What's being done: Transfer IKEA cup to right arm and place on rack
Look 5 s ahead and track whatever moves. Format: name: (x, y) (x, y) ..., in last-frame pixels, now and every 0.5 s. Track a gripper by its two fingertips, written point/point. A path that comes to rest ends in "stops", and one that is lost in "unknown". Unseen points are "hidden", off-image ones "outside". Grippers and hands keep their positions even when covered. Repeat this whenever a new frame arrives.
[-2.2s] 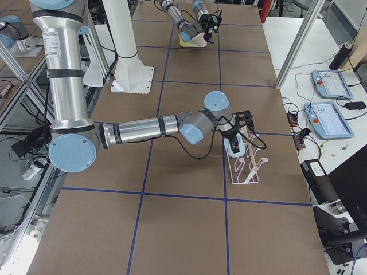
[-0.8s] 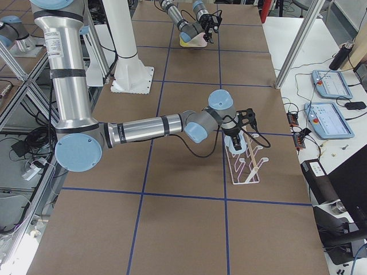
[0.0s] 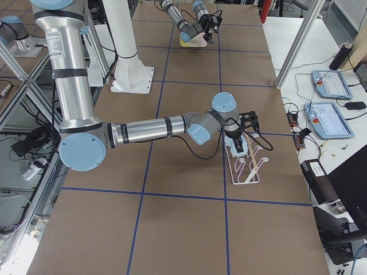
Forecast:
robot's left gripper: (212, 42)/(216, 33) (212, 42)/(216, 33) (212, 42)/(216, 32) (212, 42)/(216, 32) (212, 35)/(214, 26) (219, 19)/(218, 14) (217, 12)/(216, 14) (212, 16)/(210, 19) (207, 20)/(206, 22) (203, 26)/(202, 28) (201, 28)/(201, 28)
robot's right gripper: (238, 140)/(241, 152) (237, 142)/(240, 154) (237, 143)/(240, 154) (237, 139)/(241, 155) (237, 130)/(239, 146) (230, 125)/(232, 141) (227, 124)/(229, 141) (225, 125)/(226, 142) stops

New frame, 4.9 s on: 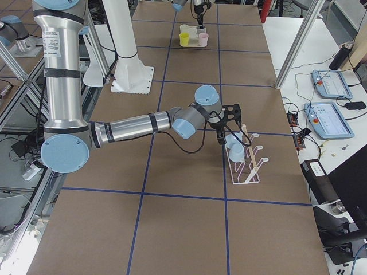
grey cup: (201, 32) (204, 19) (206, 13) (207, 12) (206, 23) (207, 30) (212, 22) (216, 17) (215, 17) stops
robot's left gripper: (201, 28)/(201, 28) (203, 15)/(203, 15) (206, 6)/(206, 6) (207, 7)/(207, 7) (205, 24)/(205, 24) (204, 32)/(204, 32) (209, 26)/(210, 26) (212, 20)/(212, 19) (210, 20)/(211, 20) (209, 22)/(210, 21) (208, 22)/(208, 21)
robot's right gripper: (223, 125)/(224, 142) (223, 125)/(224, 141) (221, 120)/(224, 136) (215, 100)/(215, 116) (211, 72)/(208, 88) (211, 42)/(204, 57) (215, 18)/(206, 34) (215, 14)/(205, 30) (216, 13)/(207, 28) stops

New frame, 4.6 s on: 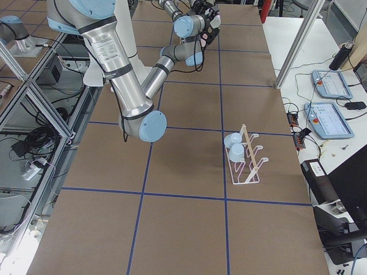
grey cup: (214, 18) (213, 19) (211, 19) (211, 18) (210, 18) (212, 27) (215, 46) (218, 66) (223, 102) (228, 138) (233, 158)
robot's left gripper: (209, 22)/(209, 22) (208, 22)/(208, 21) (206, 23)/(206, 22) (206, 22)/(206, 22) (205, 24)/(207, 21) (203, 28)/(209, 18) (204, 32)/(209, 23) (204, 34)/(209, 25) stops
robot's right gripper: (217, 13)/(207, 28) (218, 13)/(208, 28) (218, 13)/(208, 28) (218, 14)/(209, 27) (217, 15)/(210, 25) (218, 15)/(210, 26) (223, 43)/(218, 54) (240, 82)/(237, 94) (237, 123)/(239, 135) (236, 145)/(238, 157) (243, 148)/(245, 160)

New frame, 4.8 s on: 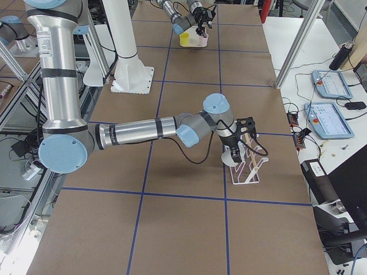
grey cup: (231, 158) (235, 158) (239, 158) (241, 159) (242, 159) (242, 159) (241, 160) (240, 161) (239, 161) (239, 162) (241, 165)
robot's right gripper: (238, 149)/(240, 161) (248, 147)/(250, 159) (248, 150)/(250, 162) (247, 151)/(250, 163) (249, 150)/(252, 161) (249, 151)/(252, 163) (248, 153)/(250, 164) (246, 154)/(248, 165) (245, 153)/(247, 165) (245, 154)/(247, 165) (245, 151)/(248, 166)

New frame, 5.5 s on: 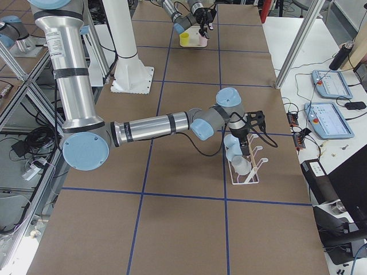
cream white cup: hidden hidden hidden (185, 30) (185, 30) (185, 30) (186, 28) (191, 21) (196, 14) (201, 13) (205, 12)
robot's left gripper: (208, 37)/(211, 30) (215, 30)/(215, 26) (207, 19)/(206, 21) (194, 15)/(194, 18) (188, 20)/(188, 24) (185, 23)/(185, 27) (184, 27)/(184, 28) (185, 17)/(185, 17) (194, 9)/(194, 9) (205, 14)/(205, 14) (209, 20)/(210, 20)
robot's right gripper: (245, 136)/(247, 152) (237, 124)/(238, 141) (235, 123)/(237, 140) (235, 124)/(236, 141) (234, 125)/(236, 141) (234, 125)/(235, 142) (234, 125)/(235, 142) (234, 121)/(235, 137) (232, 99)/(231, 114) (220, 64)/(217, 79) (216, 29)/(209, 45)

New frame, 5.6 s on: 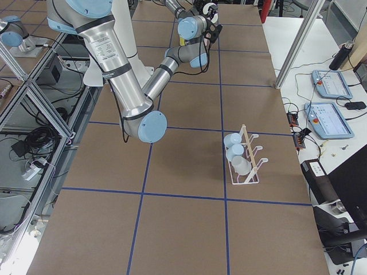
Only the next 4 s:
cream white cup: (210, 12) (208, 12) (206, 12) (205, 12) (204, 12) (204, 12) (204, 13) (204, 15) (204, 17)
robot's left gripper: (208, 18)/(208, 18) (205, 18)/(205, 18) (203, 19)/(203, 18) (202, 19)/(202, 18) (202, 19)/(202, 18) (202, 19)/(202, 19) (201, 21)/(203, 18) stops

